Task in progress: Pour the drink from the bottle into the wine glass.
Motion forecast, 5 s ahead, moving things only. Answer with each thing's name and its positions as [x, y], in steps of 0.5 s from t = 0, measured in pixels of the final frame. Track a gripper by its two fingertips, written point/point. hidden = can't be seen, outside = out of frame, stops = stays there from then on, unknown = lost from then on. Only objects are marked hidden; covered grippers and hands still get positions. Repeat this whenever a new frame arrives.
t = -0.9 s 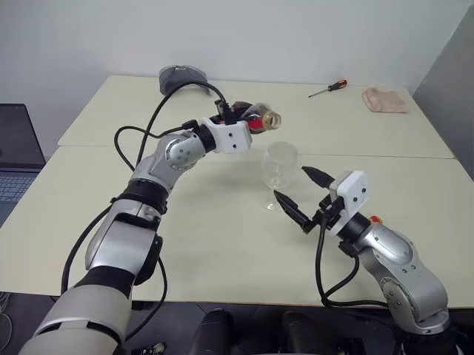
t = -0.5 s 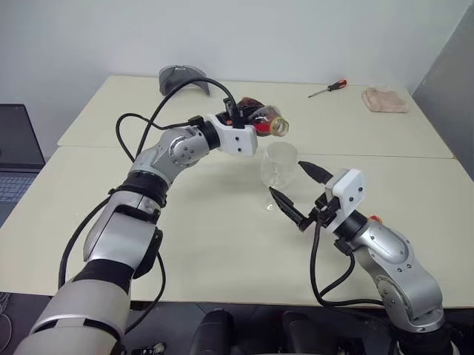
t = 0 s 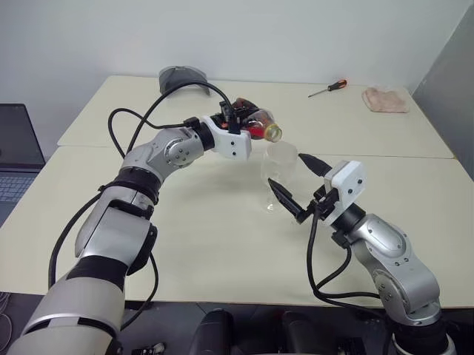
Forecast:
clear plastic drink bottle with red label: [253, 120] [254, 118] [254, 116] [253, 113] [252, 111] [252, 110] [255, 108] [256, 109] [257, 109] [258, 109] [241, 117]
left gripper: [258, 109]/[249, 131] [260, 107]/[251, 129] [262, 104]/[251, 127] [260, 101]/[250, 125] [259, 99]/[250, 123] [260, 98]/[250, 122] [262, 96]/[253, 120] [263, 96]/[254, 120] [265, 97]/[255, 121] [265, 97]/[255, 121] [249, 108]/[235, 126]
right gripper: [298, 154]/[267, 178] [299, 157]/[269, 179] [298, 158]/[268, 181] [297, 159]/[268, 182] [296, 162]/[267, 184] [298, 163]/[269, 185] [300, 162]/[271, 185] [301, 161]/[272, 183] [301, 160]/[271, 183] [300, 159]/[270, 183] [296, 169]/[268, 195]

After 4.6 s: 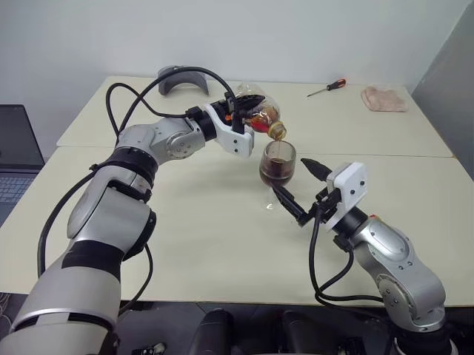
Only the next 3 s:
clear plastic drink bottle with red label: [258, 109] [237, 118] [216, 128] [193, 139] [189, 142] [185, 146] [184, 149]
left gripper: [265, 97]/[256, 121] [246, 111]/[230, 127] [226, 124]/[205, 133] [203, 138]/[178, 141] [195, 153]/[164, 156] [187, 168]/[151, 171] [181, 184]/[141, 186]
right gripper: [300, 159]/[270, 183] [295, 171]/[268, 198] [289, 184]/[266, 214] [282, 192]/[261, 226] [285, 198]/[265, 231] [288, 204]/[269, 237] [304, 217]/[287, 247]

